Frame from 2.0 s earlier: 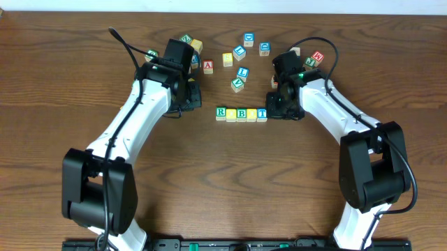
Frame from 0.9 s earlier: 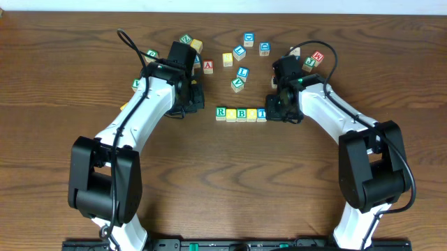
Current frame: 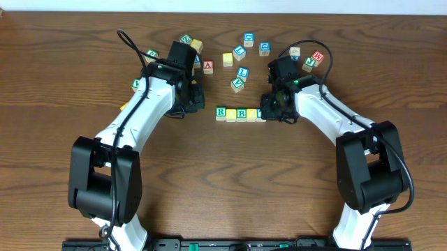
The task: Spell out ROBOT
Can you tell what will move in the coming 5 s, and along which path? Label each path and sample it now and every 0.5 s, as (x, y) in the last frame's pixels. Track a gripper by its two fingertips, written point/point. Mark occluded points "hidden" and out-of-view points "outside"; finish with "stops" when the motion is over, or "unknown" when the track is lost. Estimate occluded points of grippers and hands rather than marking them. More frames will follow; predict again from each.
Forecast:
robot's left gripper: (192, 106)/(193, 106) (192, 106)/(193, 106) (195, 91)/(196, 91) (211, 83)/(212, 83) (219, 99)/(220, 99) (221, 100)/(222, 100) (222, 101)/(223, 101) (221, 101)/(222, 101) (220, 102)/(221, 102) stops
robot's right gripper: (268, 113)/(269, 113) (268, 113)/(268, 113) (276, 107)/(279, 107) (278, 105)/(284, 106) (277, 106)/(288, 107) stops

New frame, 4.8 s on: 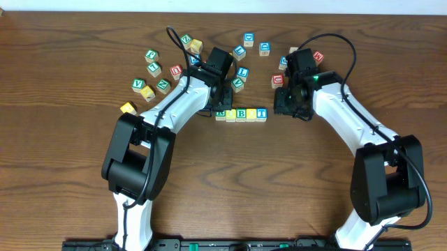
robot's left gripper: (219, 104)/(220, 104) (220, 105)/(221, 105) (219, 103)/(220, 103) (185, 79)/(187, 79) (130, 79)/(132, 78) (115, 88)/(130, 83) (104, 96)/(142, 85) stops
robot's right gripper: (275, 106)/(290, 108) (276, 106)/(291, 108) (276, 106)/(291, 108) (277, 109)/(292, 111) (279, 97)/(295, 98) (285, 83)/(315, 84) (294, 89)/(334, 90) (294, 89)/(335, 90) (297, 82)/(338, 83) (321, 87)/(362, 88) (320, 130)/(357, 128)

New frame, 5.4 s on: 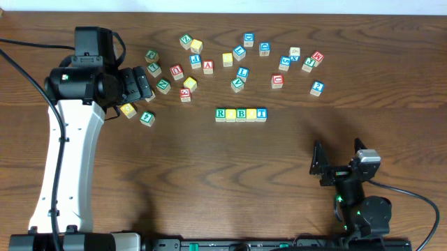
robot's left gripper: (104, 96)/(142, 85) (104, 96)/(142, 85) (104, 96)/(142, 85) (93, 95)/(133, 85) (72, 100)/(115, 87) (89, 142)/(126, 130) (94, 149)/(133, 140) stops

